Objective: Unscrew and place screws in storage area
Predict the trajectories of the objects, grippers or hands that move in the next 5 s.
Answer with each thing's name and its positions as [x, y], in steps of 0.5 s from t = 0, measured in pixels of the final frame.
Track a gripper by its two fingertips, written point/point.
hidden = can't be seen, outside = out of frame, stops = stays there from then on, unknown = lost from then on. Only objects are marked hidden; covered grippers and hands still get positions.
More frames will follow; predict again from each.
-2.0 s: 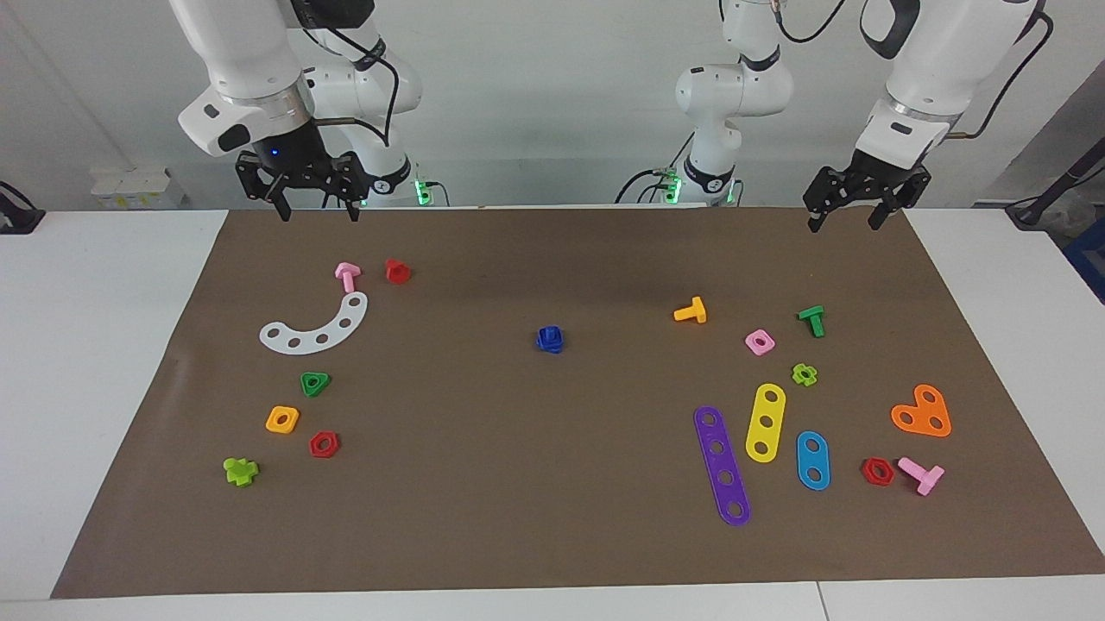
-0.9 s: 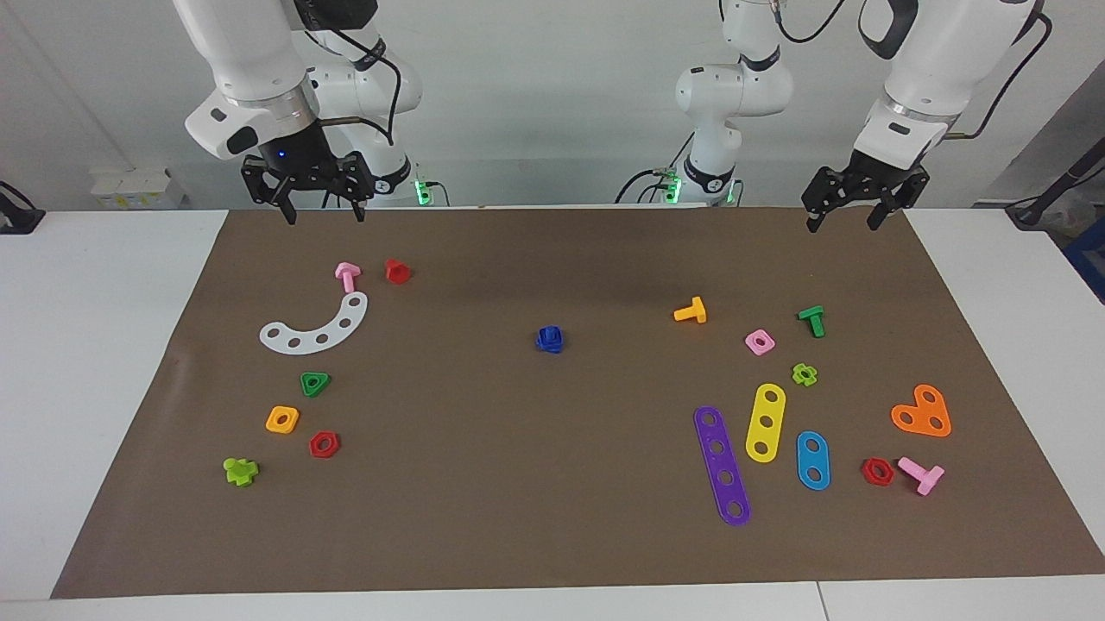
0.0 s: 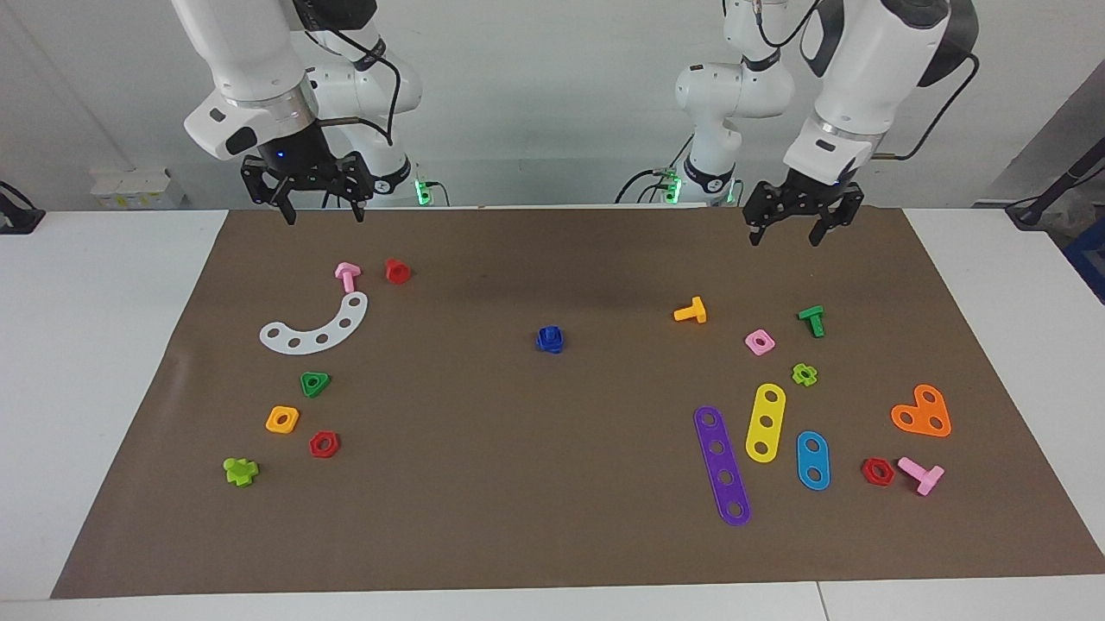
robot's left gripper: [758, 242]/[813, 241] [678, 256]/[730, 257] [609, 293]/[659, 295] [578, 306]/[627, 310] [547, 329]/[593, 335] [533, 339]/[578, 346] [526, 338]/[571, 346] [524, 340]/[569, 348] [530, 338]/[571, 345] [538, 340]/[564, 345] [541, 340]/[563, 343]

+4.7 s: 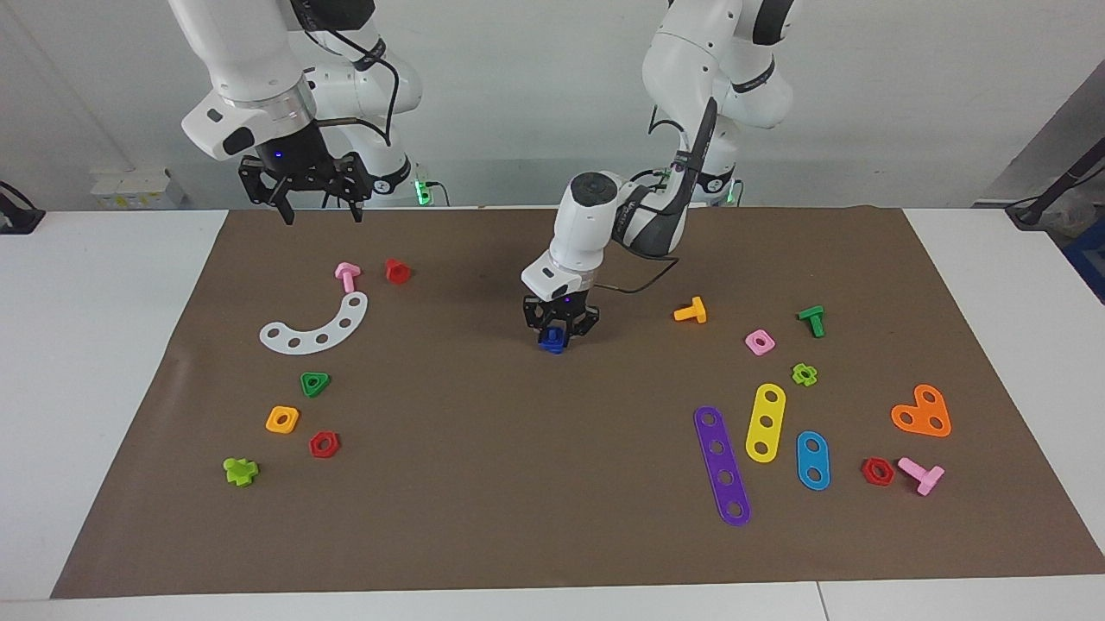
blue square nut: [552, 336] [548, 331] [578, 328] [615, 327] [679, 347] [718, 357] stops
robot's left gripper: [540, 341]/[562, 344] [537, 336]/[559, 339] [548, 328]/[572, 329] [602, 328]/[626, 328] [667, 349]/[689, 348] [710, 359]/[732, 360] [711, 352]/[745, 355] [727, 326]/[770, 330] [778, 294]/[821, 297] [814, 247]/[863, 250] [838, 212]/[895, 213]
robot's right gripper: [293, 219]/[357, 217] [293, 219]/[357, 217] [293, 219]/[357, 217] [318, 234]/[380, 231] [389, 261]/[446, 258] [456, 290]/[508, 287] [513, 323]/[559, 320] [523, 329]/[565, 326] [527, 333]/[561, 330] [531, 335]/[559, 332] [537, 337]/[548, 336]

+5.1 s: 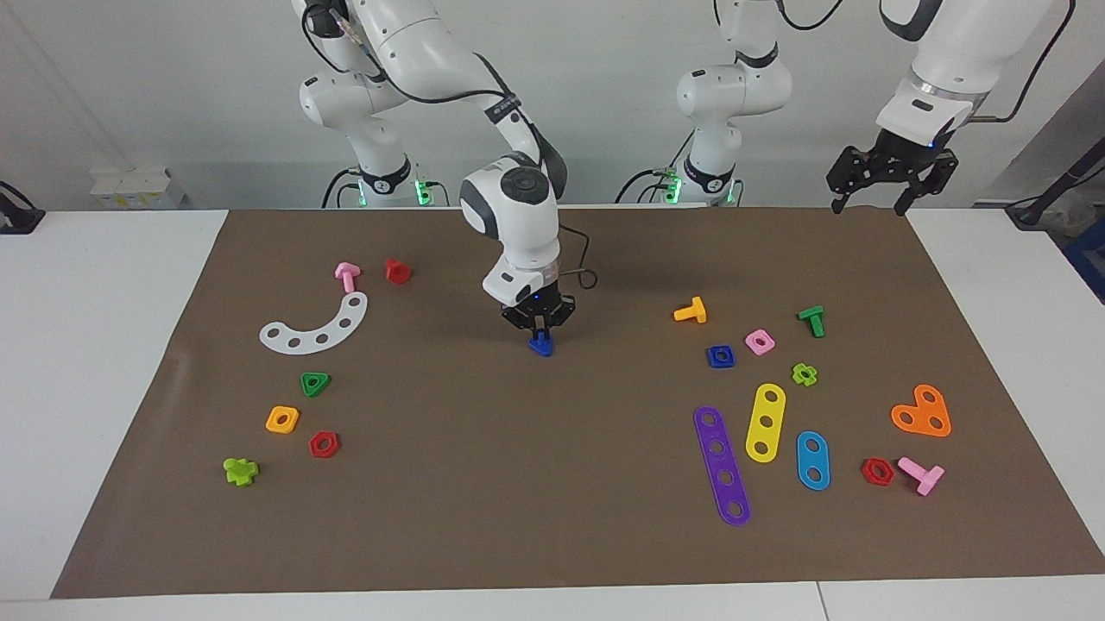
blue screw: [540, 343] [479, 351] [429, 361] [380, 371] [357, 376] stops
robot's right gripper: [536, 338]/[545, 338] [474, 346]/[484, 346] [372, 362]/[382, 362] [348, 370]/[357, 369] [340, 371]/[366, 369] [304, 338]/[357, 336] [270, 268]/[331, 266] [256, 237]/[321, 236] [258, 240]/[323, 239] [264, 240]/[328, 238] [270, 240]/[335, 237]

